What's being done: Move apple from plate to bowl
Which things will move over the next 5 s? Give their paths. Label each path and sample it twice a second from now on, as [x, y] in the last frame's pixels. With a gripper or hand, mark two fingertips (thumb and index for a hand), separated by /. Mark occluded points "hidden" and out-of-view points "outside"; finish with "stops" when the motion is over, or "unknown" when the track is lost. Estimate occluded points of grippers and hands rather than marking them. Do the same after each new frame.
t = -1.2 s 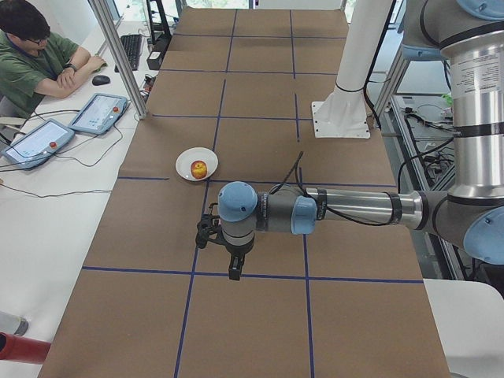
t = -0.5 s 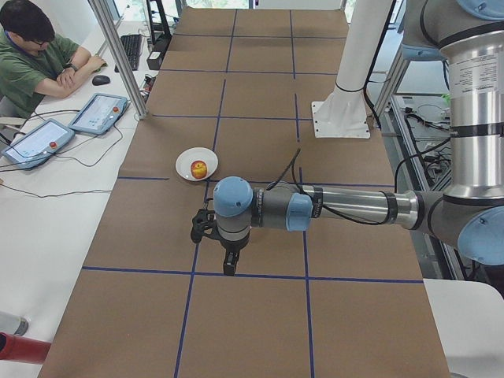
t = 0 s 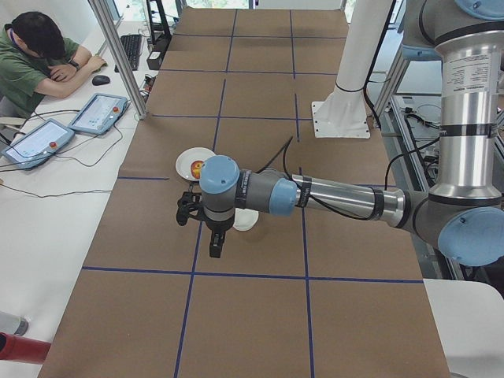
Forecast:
red-yellow apple: [198, 169] [198, 169] [198, 169] [198, 169] [198, 169] [198, 169] [195, 166] [192, 163] [198, 163] [218, 183] [228, 196]
black robot gripper: [214, 257]/[217, 242] [201, 204]/[203, 192] [194, 181]/[196, 170] [191, 175]/[193, 165] [195, 176]/[197, 166] [199, 176]/[200, 167] [196, 173]/[198, 164] [194, 170]/[195, 162] [198, 170]/[199, 161] [216, 191]/[218, 181] [228, 205]/[229, 195]

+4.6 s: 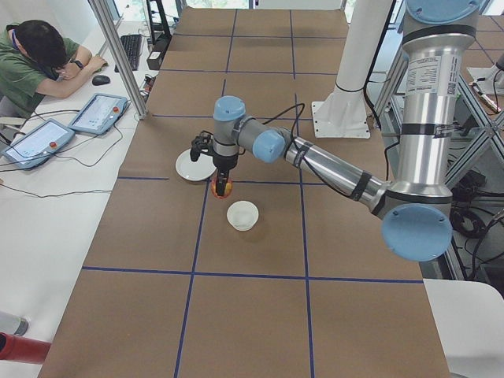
red-yellow apple: [221, 187] [229, 198] [237, 209] [240, 212] [242, 213] [244, 213] [244, 213] [244, 213] hidden hidden hidden
black robot gripper: [220, 195]/[221, 185] [230, 207]/[231, 197] [240, 219]/[241, 209] [244, 222]/[244, 211] [246, 223]/[246, 211] [248, 224]/[249, 211] [247, 221]/[248, 208] [233, 238]/[235, 224] [233, 265]/[235, 250] [239, 283]/[241, 267] [242, 282]/[243, 266]
hand on the left: [54, 71]/[59, 77] [54, 71]/[59, 77] [54, 71]/[58, 77] [54, 71]/[58, 77] [54, 71]/[58, 77] [54, 71]/[58, 77] [54, 71]/[58, 77] [54, 71]/[58, 77] [58, 64]/[56, 74] [60, 53]/[52, 66] [54, 39]/[43, 48]

